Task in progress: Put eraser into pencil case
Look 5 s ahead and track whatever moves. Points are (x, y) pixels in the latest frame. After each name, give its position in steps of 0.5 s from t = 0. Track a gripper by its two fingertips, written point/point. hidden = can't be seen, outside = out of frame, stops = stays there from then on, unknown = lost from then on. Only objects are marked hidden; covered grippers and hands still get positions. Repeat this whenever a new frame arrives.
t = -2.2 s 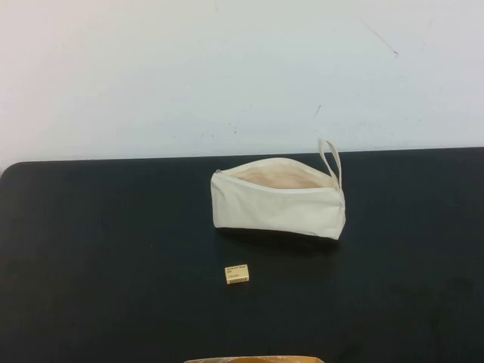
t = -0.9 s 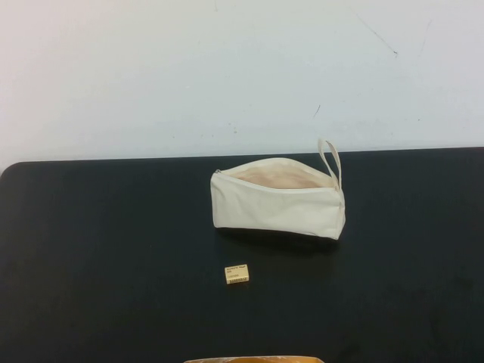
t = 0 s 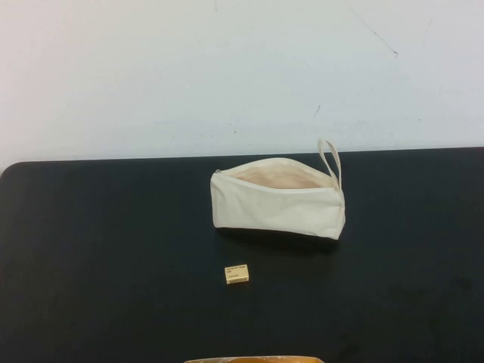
small yellow eraser: (237, 274) (237, 274) (237, 274) (237, 274) (237, 274) (237, 274) (237, 274) (237, 274) (256, 214) (275, 153) hidden
robot's left gripper: outside outside outside outside outside (111, 261)/(111, 261) (190, 252)/(191, 252) (227, 261)/(241, 282) (233, 273)/(241, 285) (255, 238)/(265, 245) (265, 141)/(276, 146)

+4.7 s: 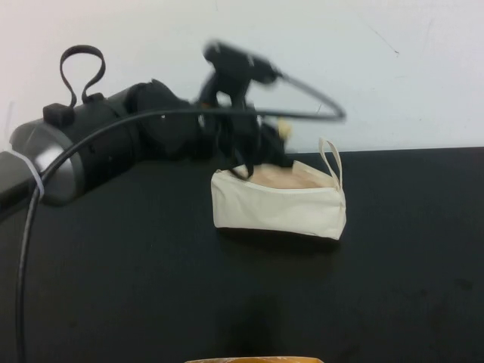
robot's left gripper: (269, 140)/(281, 146) (259, 147)/(284, 157) (267, 57)/(271, 58) outside (166, 21)/(166, 21) outside outside outside outside outside outside

